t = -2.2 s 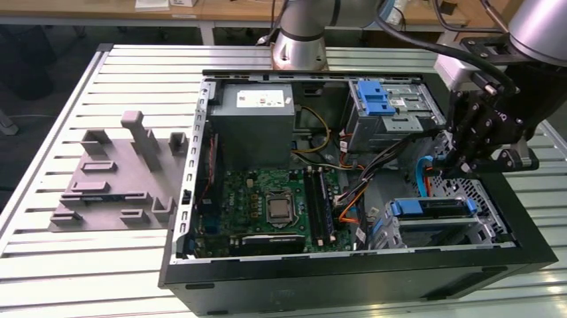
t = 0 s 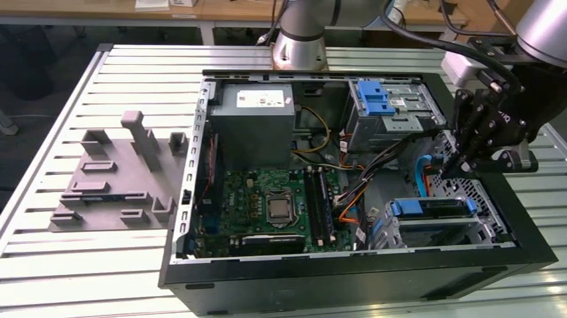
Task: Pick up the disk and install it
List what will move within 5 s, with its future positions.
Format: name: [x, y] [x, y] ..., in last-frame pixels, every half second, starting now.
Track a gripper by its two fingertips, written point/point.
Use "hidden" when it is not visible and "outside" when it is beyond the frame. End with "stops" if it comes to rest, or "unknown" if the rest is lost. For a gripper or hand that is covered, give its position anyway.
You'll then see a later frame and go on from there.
black robot gripper: [440, 171]/[444, 176] [442, 178]/[446, 183] [444, 184]/[447, 188] [443, 184]/[446, 189] [442, 187]/[445, 191] [442, 190]/[445, 195] [441, 194]/[445, 198] [441, 196]/[445, 200] stops

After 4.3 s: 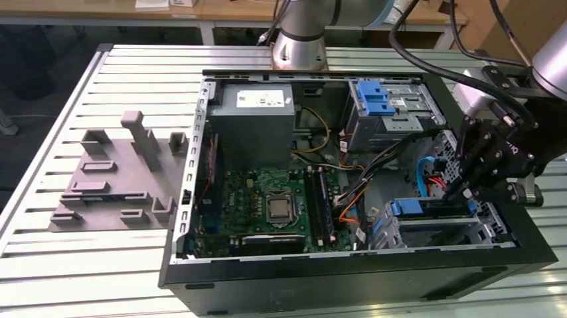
black robot gripper: [442, 198]/[446, 202] [442, 198]/[446, 203] [442, 199]/[446, 203] [442, 199]/[446, 203] [443, 199]/[446, 204] [443, 199]/[447, 204] [444, 200]/[448, 204] [444, 200]/[448, 205] [446, 198]/[450, 205] [449, 193]/[454, 205] [452, 187]/[459, 206]

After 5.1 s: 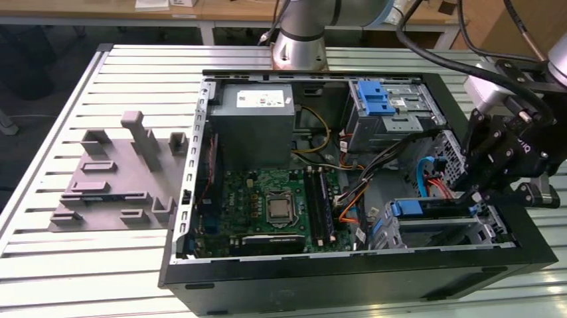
black robot gripper: [453, 186]/[460, 206] [453, 189]/[458, 203] [453, 192]/[457, 200] [453, 193]/[456, 199] [453, 193]/[456, 199] [449, 194]/[452, 199] [442, 195]/[446, 201] [445, 191]/[449, 197] [444, 189]/[447, 195] [439, 188]/[442, 193] [439, 183]/[443, 188]

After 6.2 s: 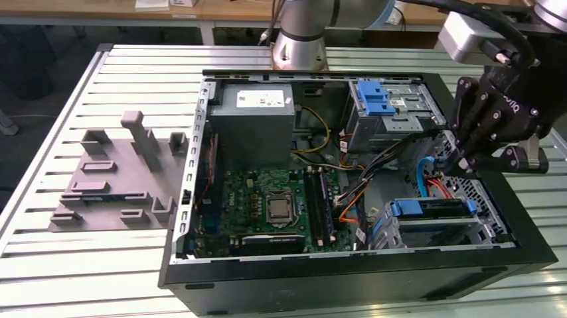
black robot gripper: [441, 170]/[445, 174] [439, 167]/[443, 172] [437, 165]/[440, 170] [435, 161]/[438, 167] [433, 159]/[437, 165] [433, 160]/[436, 166] [432, 163]/[436, 168] [431, 165]/[434, 170] [428, 167]/[432, 173] [425, 170]/[429, 175] [424, 172]/[427, 177]

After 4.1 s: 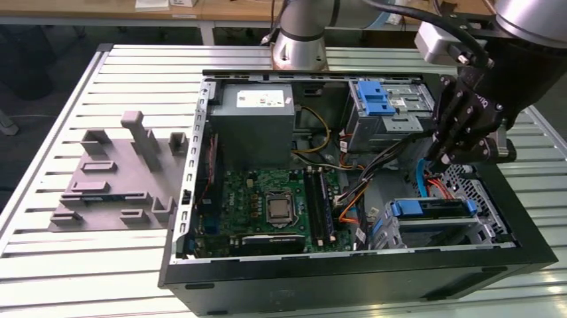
black robot gripper: [428, 168]/[431, 173] [424, 170]/[428, 175] [424, 172]/[427, 177] [423, 175]/[427, 180] [423, 178]/[427, 184] [424, 183]/[428, 188] [425, 187]/[429, 192] [426, 190]/[430, 196] [426, 193]/[430, 198] stops

